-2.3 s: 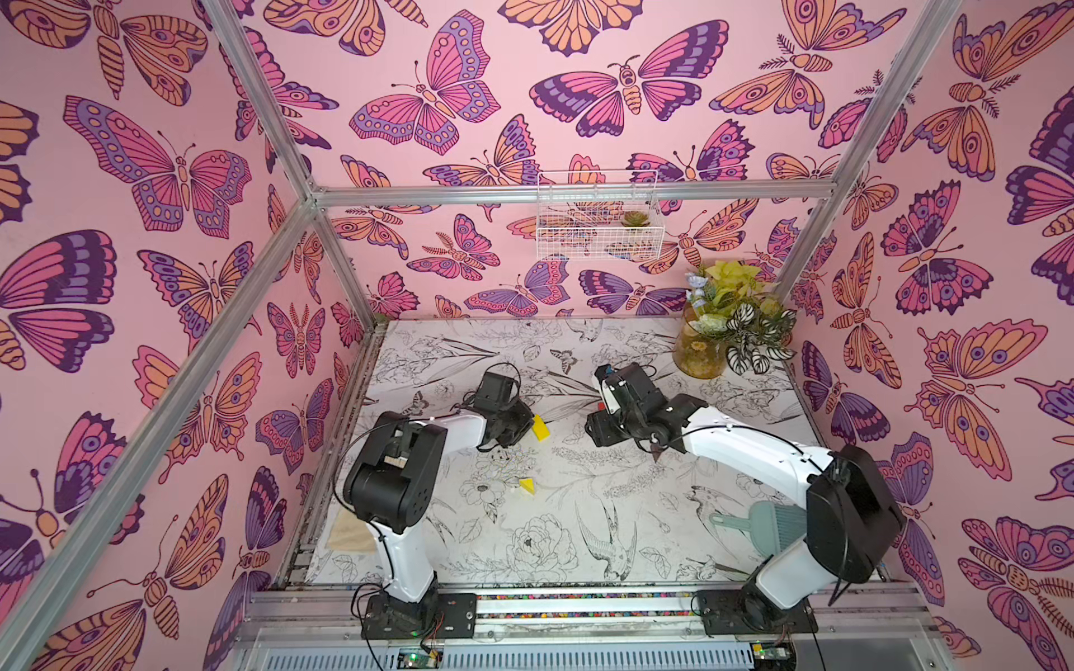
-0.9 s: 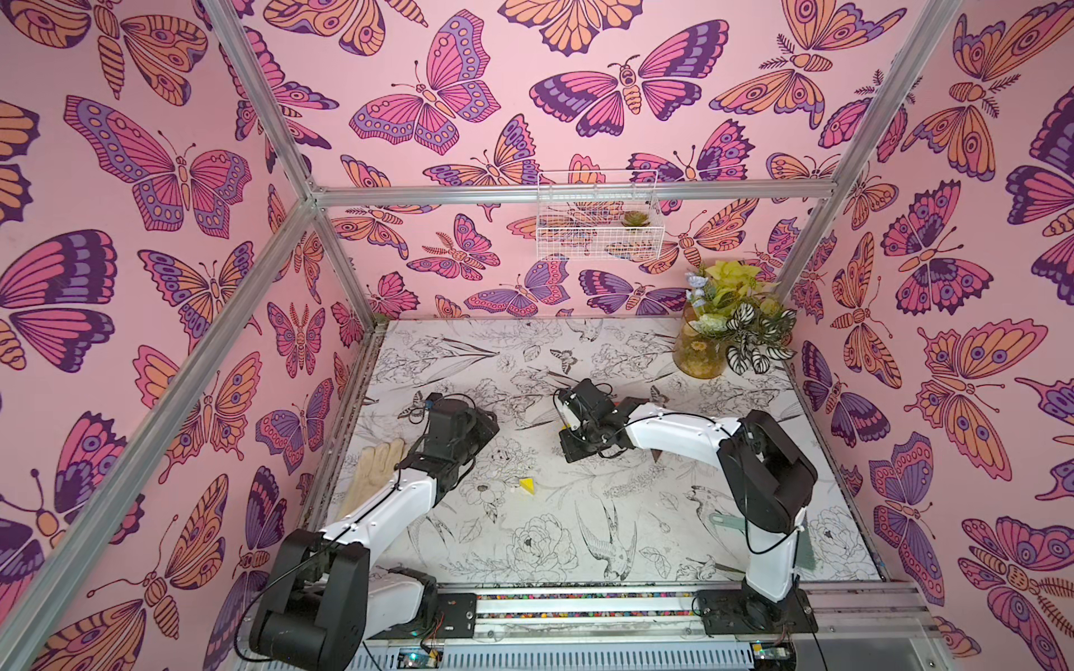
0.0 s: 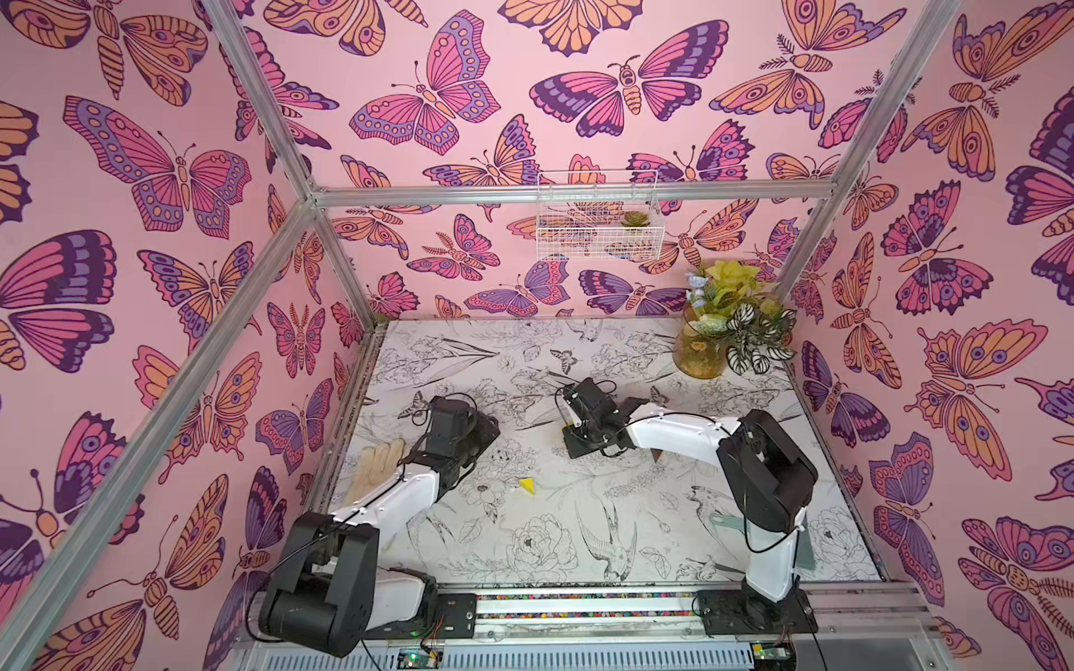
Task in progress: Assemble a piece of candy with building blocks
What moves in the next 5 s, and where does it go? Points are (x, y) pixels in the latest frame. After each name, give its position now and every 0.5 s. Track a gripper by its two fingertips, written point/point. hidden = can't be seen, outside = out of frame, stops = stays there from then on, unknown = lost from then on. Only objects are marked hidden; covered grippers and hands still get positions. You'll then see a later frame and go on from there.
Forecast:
robot's right gripper: (572, 443)/(572, 443) (575, 446)/(575, 446) (590, 441)/(590, 441) (575, 427)/(605, 421) (560, 430)/(594, 427) (564, 428)/(595, 427) (567, 429)/(597, 429) (565, 431)/(593, 431) (567, 429)/(590, 428) (579, 419)/(603, 418) (638, 423)/(663, 424)

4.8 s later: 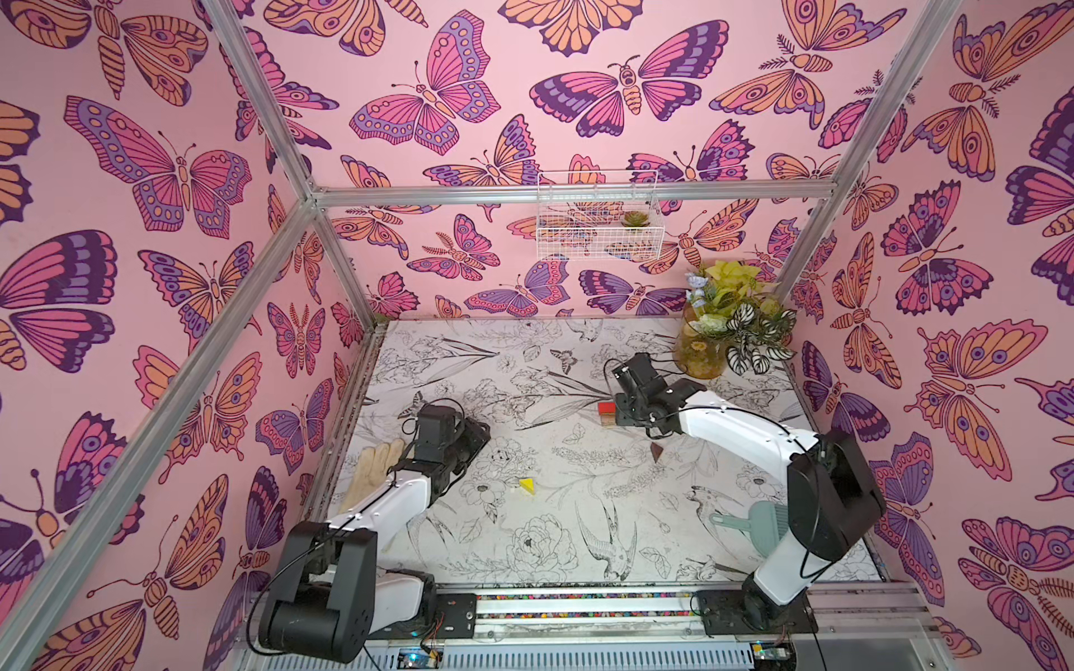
robot's right gripper: (621, 411)/(646, 412) (635, 424)/(658, 424) (634, 425)/(657, 424) (630, 420)/(653, 419) (627, 419)/(652, 418) (648, 392)/(666, 393) (660, 408)/(663, 408) (650, 402)/(653, 402) (647, 400)/(650, 400) (654, 403)/(657, 403) (656, 413)/(659, 413)

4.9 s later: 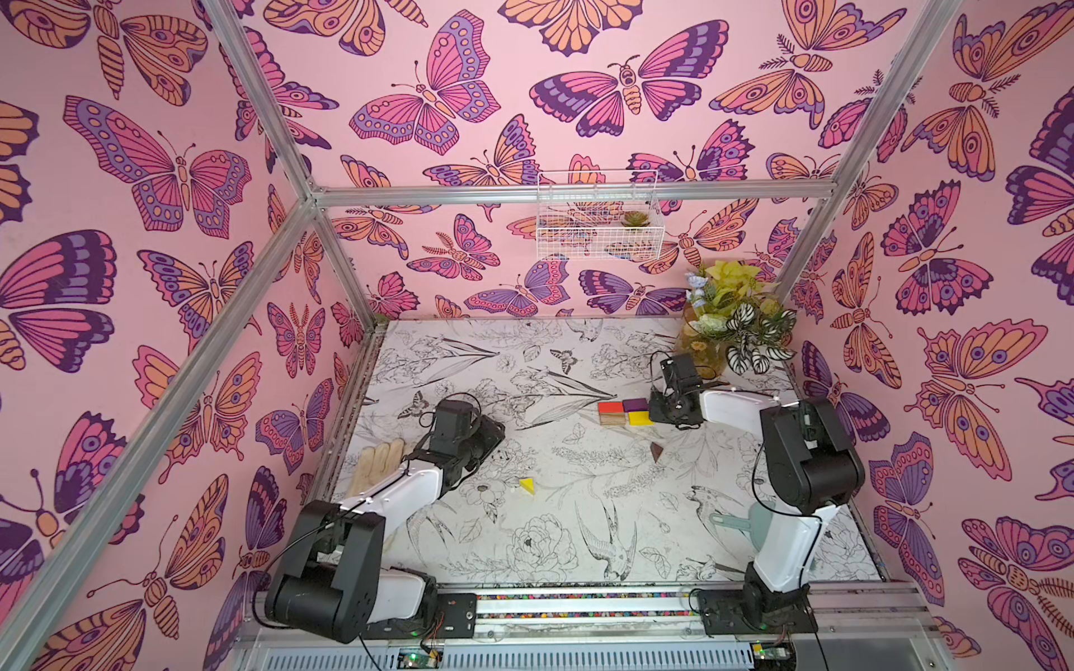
robot's right gripper: (657, 413)/(660, 413) (653, 413)/(656, 413) (651, 413)/(654, 414) (657, 412)/(658, 412) (643, 433)/(643, 433) (641, 431)/(641, 431) (639, 427)/(640, 427) (644, 414)/(661, 414) (653, 450)/(669, 449) stops

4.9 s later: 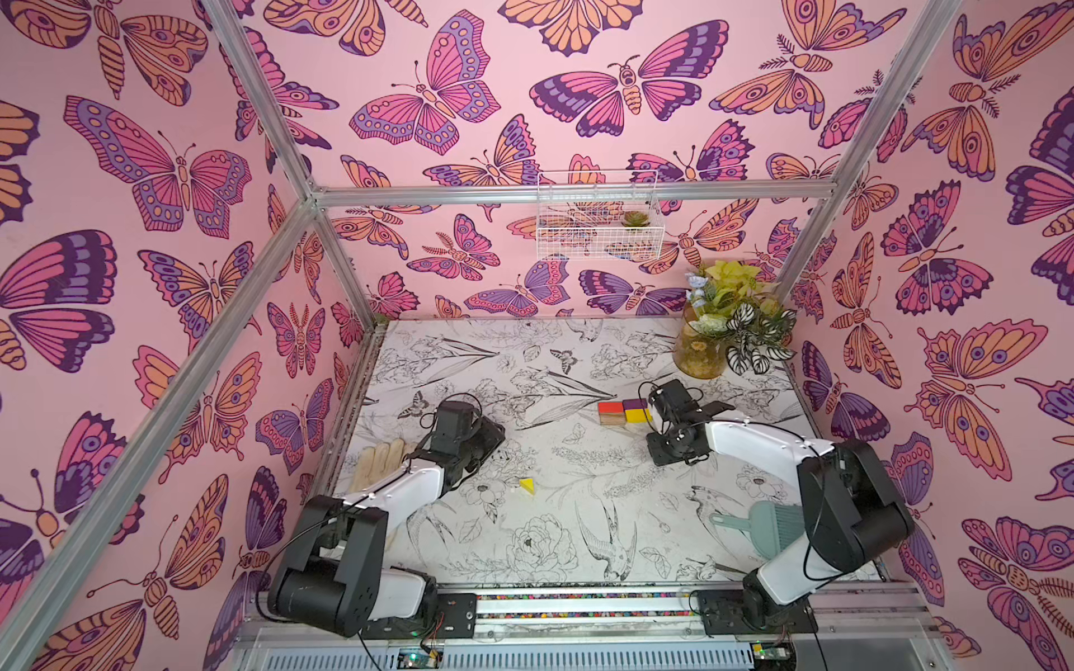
robot's right gripper: (653, 456)/(668, 453) (652, 453)/(664, 450) (653, 452)/(662, 450) (653, 452)/(660, 450) (621, 417)/(628, 416) (586, 419)/(593, 417) stops

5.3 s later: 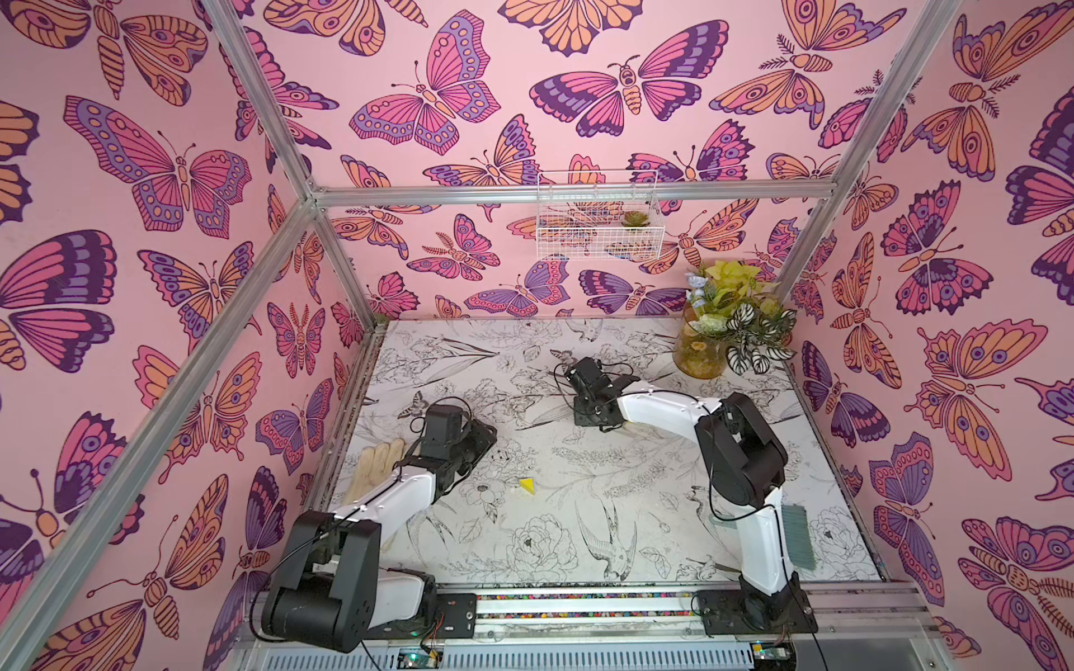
yellow triangular block: (527, 485) (527, 485) (527, 485) (527, 485) (527, 485) hidden hidden hidden hidden (567, 463) hidden
robot's left gripper: (482, 445)/(495, 430) (482, 445)/(495, 430) (482, 446)/(495, 431) (469, 444)/(482, 429) (448, 454)/(460, 438) stops
robot's right gripper: (586, 415)/(594, 415) (584, 418)/(595, 418) (582, 398)/(594, 397) (537, 451)/(549, 444) (523, 484)/(530, 475) (516, 484)/(521, 476) (516, 486)/(520, 478) (521, 477)/(524, 471) (537, 458)/(540, 454) (570, 453)/(575, 450) (562, 439)/(579, 430)

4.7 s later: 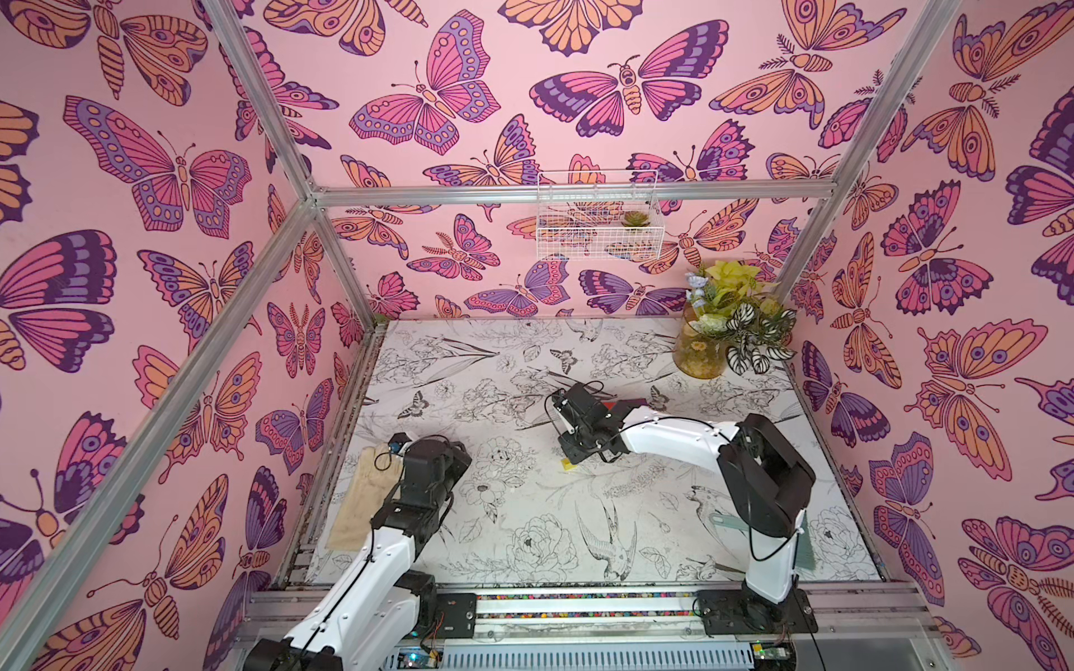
yellow triangular block: (567, 463) hidden hidden hidden hidden hidden (580, 450) (567, 443) stops
robot's left gripper: (448, 461)/(461, 444) (448, 462)/(461, 445) (450, 464)/(463, 446) (450, 464)/(463, 446) (450, 464)/(463, 447) (451, 464)/(464, 447) (460, 452)/(475, 434) (493, 437)/(512, 423) (528, 442)/(544, 424) (554, 454)/(568, 432) (562, 448)/(571, 427)

